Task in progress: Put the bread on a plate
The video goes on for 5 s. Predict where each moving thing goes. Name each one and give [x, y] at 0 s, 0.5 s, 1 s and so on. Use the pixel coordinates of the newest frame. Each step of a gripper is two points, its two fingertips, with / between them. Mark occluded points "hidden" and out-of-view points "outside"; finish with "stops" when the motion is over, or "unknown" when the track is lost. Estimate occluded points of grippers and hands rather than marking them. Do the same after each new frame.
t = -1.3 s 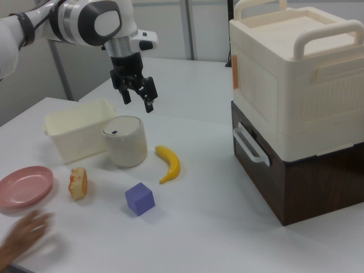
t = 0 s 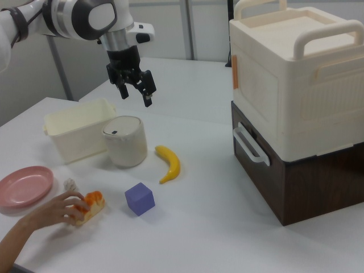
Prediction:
orange-topped bread: [86, 208] [84, 209] [82, 210] [82, 210] [82, 210] [82, 210] [82, 209] [82, 206] [81, 202] [75, 196] [39, 178]
gripper: [149, 106]/[127, 99] [148, 106]/[127, 100] [148, 106]/[126, 99] [146, 106]/[125, 99] [146, 108]/[125, 102] [130, 122]/[109, 115] [108, 158]/[86, 151] [93, 198]/[70, 191] [96, 213]/[74, 207] [88, 194]/[78, 192] [47, 179]/[38, 177]

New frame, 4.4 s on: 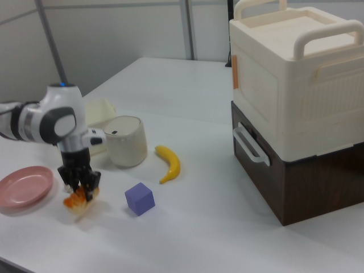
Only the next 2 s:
orange-topped bread: [81, 200] [45, 181] [36, 180] [34, 184] [31, 186]
gripper: [90, 201]/[80, 198] [55, 179]/[45, 178] [39, 179]/[27, 176] [34, 178]/[16, 174] [59, 149]/[41, 144]

